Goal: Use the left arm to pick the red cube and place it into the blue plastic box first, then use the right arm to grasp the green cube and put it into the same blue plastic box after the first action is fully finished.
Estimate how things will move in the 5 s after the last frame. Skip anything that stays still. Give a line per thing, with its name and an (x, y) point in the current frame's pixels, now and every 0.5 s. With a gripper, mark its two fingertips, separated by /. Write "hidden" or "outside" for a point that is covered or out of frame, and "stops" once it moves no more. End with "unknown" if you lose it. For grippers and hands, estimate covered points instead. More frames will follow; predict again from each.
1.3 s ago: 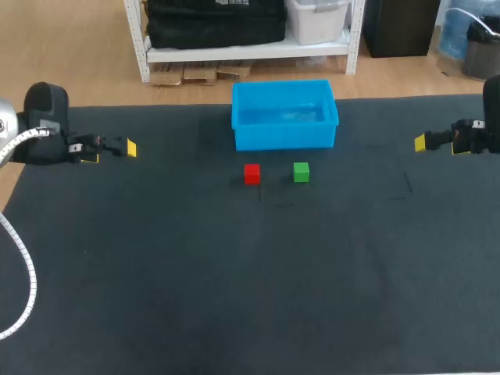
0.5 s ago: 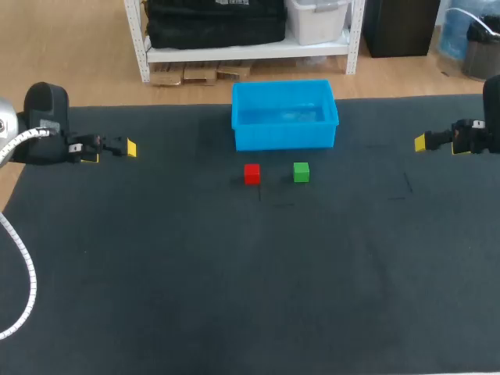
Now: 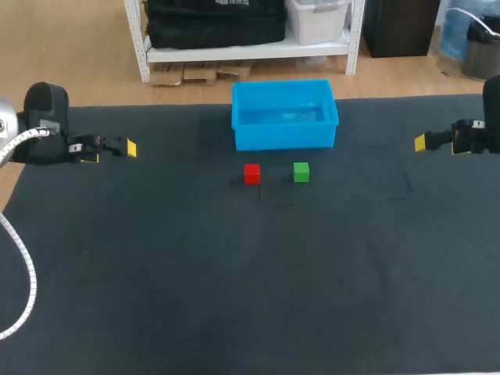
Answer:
robot's left gripper: (97, 157)/(132, 152) (97, 157)/(132, 152) (103, 155)/(138, 152) (139, 144)/(179, 141) (151, 139)/(194, 136) (158, 137)/(201, 135) (200, 137)/(242, 137) (215, 136)/(258, 133) (221, 139)/(264, 138) (222, 157)/(264, 155) (227, 166)/(268, 165)

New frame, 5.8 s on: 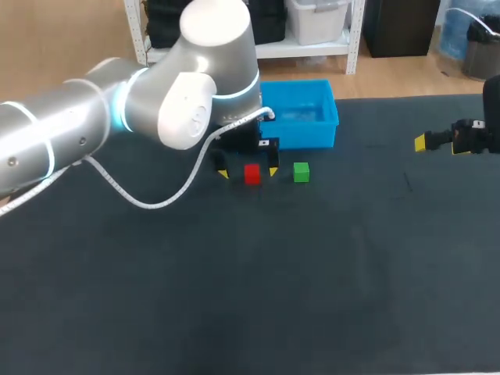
red cube: (252, 174) (252, 174) (251, 167) (247, 150) (243, 134) (236, 120) (234, 109) (241, 102) (252, 95) (259, 103) (265, 115)
robot's left gripper: (227, 175)/(267, 173) (233, 174)/(264, 173) (244, 175)/(258, 175) (243, 157)/(257, 157) (234, 136)/(249, 135) (229, 113)/(244, 115) (226, 111)/(240, 113) (233, 96)/(246, 98) (247, 92)/(259, 95) (253, 98)/(265, 100) (255, 110)/(267, 112)

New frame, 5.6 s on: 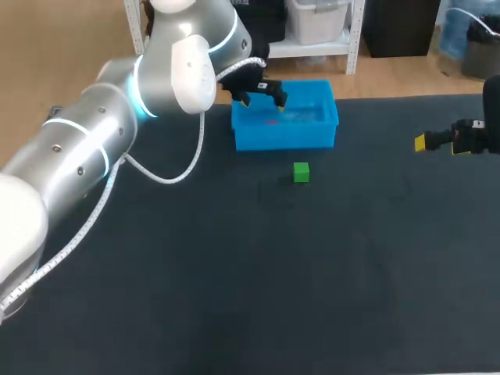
robot's left gripper: (249, 104)/(279, 108) (246, 89)/(281, 96) (228, 84)/(266, 91) (207, 106)/(246, 115) (179, 145)/(217, 156) (161, 163)/(198, 174) (158, 159)/(192, 170) (154, 159)/(187, 170) stops
robot's right gripper: (417, 148)/(451, 150) (417, 148)/(451, 150) (417, 148)/(451, 150) (417, 148)/(451, 150) (417, 148)/(451, 150) (417, 148)/(451, 150) (417, 148)/(451, 150) (417, 148)/(451, 150) (388, 144)/(424, 140) (336, 153)/(376, 148) (328, 152)/(367, 147)

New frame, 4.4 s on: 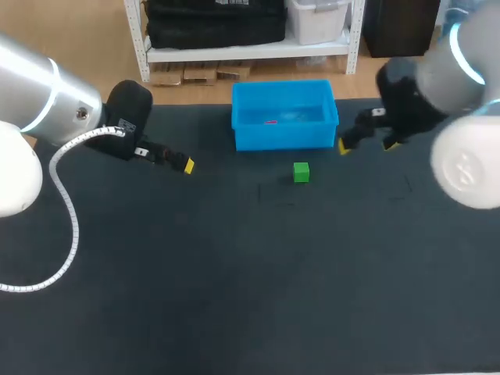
green cube: (301, 173) (301, 173) (301, 173) (301, 173) (301, 173) (301, 173) (301, 173) (301, 173) (301, 172) (302, 165) (308, 132)
robot's right gripper: (344, 152)/(383, 147) (328, 152)/(367, 147) (328, 153)/(367, 148) (305, 149)/(346, 141) (290, 151)/(332, 144) (291, 168)/(332, 164) (286, 173)/(326, 169) (282, 175)/(321, 171) (289, 176)/(313, 173) (293, 169)/(307, 167) (299, 132)/(313, 132)

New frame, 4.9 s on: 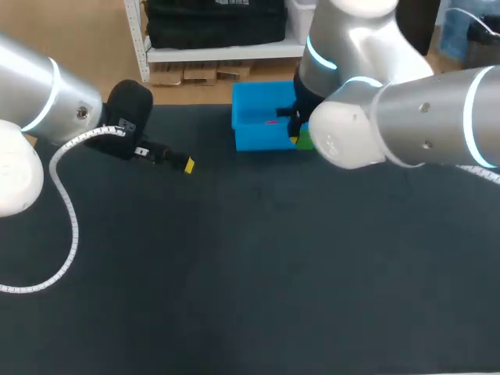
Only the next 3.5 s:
green cube: (305, 140) (318, 102) (319, 102) (314, 99) (312, 93) hidden hidden hidden
robot's right gripper: (296, 141)/(310, 141) (306, 104)/(320, 104) (308, 104)/(322, 104) (304, 99)/(318, 99) (301, 94)/(314, 94) (294, 99)/(307, 99) (291, 104)/(304, 104) (284, 100)/(311, 100)

